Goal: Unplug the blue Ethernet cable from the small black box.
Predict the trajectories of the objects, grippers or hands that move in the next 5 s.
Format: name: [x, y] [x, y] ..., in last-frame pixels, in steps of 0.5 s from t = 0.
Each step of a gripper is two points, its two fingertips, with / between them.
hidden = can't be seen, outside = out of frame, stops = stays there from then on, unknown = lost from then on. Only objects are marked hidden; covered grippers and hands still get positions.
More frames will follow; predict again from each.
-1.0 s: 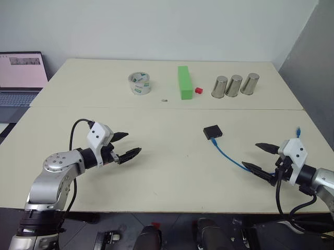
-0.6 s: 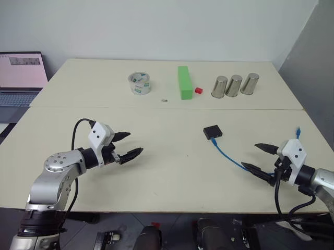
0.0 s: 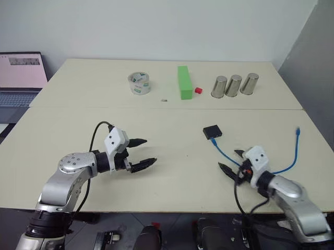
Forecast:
small black box: [212, 132] [212, 132] [212, 131] [197, 135] [179, 139] [169, 142] [171, 144] [175, 148] [175, 149] [175, 150] [175, 153]
blue Ethernet cable: [262, 169] [262, 169] [264, 170] [257, 165] [247, 159] [242, 155] [242, 156] [242, 160] [242, 161] [242, 162] [242, 166]
left gripper: [147, 141]/[157, 159] [156, 137]/[164, 156] [157, 137]/[166, 156] [162, 140]/[169, 153] [169, 143]/[173, 150] [174, 145]/[175, 149] [175, 147]/[176, 151] [179, 150]/[179, 156] [178, 151]/[178, 157] [178, 152]/[178, 158] [179, 156]/[179, 162]
right gripper: [234, 151]/[218, 162] [222, 140]/[205, 145] [217, 140]/[214, 142] [206, 141]/[204, 144] [192, 142]/[191, 146] [184, 143]/[184, 151] [188, 144]/[188, 162] [186, 144]/[183, 160] [185, 147]/[183, 160] [184, 152]/[183, 160] [186, 157]/[183, 162]

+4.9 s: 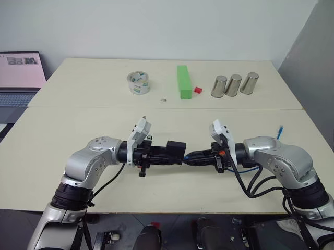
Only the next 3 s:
small black box: [175, 152] [175, 158] [167, 151] [159, 144] [131, 124] [123, 126] [125, 126]
blue Ethernet cable: [242, 165] [242, 169] [251, 159] [257, 156] stops
left gripper: [179, 155]/[179, 160] [178, 160]/[177, 167] [170, 153]/[170, 158] [162, 146]/[164, 150] [130, 123]/[136, 124] [119, 126]/[133, 128] [115, 133]/[130, 142]
right gripper: [185, 156]/[183, 161] [187, 161]/[184, 167] [207, 131]/[204, 135] [212, 124]/[208, 129] [196, 122]/[189, 140] [193, 129]/[186, 149] [217, 135]/[208, 154]

